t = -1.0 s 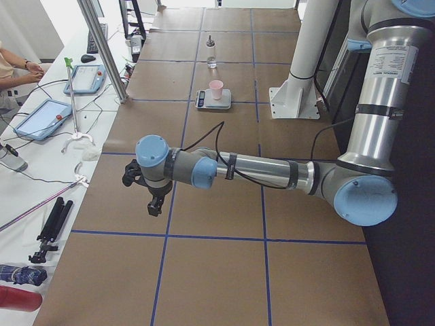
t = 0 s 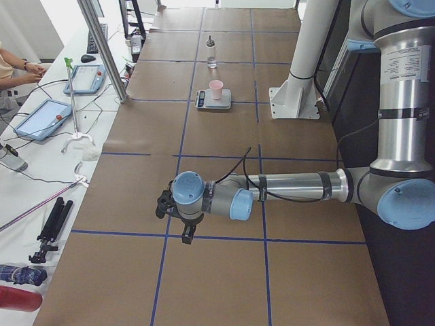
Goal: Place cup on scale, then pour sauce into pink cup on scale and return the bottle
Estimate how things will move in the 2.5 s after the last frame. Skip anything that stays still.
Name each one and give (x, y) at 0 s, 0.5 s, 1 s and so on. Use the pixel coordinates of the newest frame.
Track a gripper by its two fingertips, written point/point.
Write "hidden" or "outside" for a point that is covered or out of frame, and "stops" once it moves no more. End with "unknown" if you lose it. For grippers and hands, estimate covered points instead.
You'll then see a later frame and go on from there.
robot's left gripper: (190, 237)/(197, 213) (193, 229)/(197, 205) (188, 233)/(193, 210) (177, 230)/(185, 207) (173, 233)/(181, 210) (181, 241)/(188, 217)

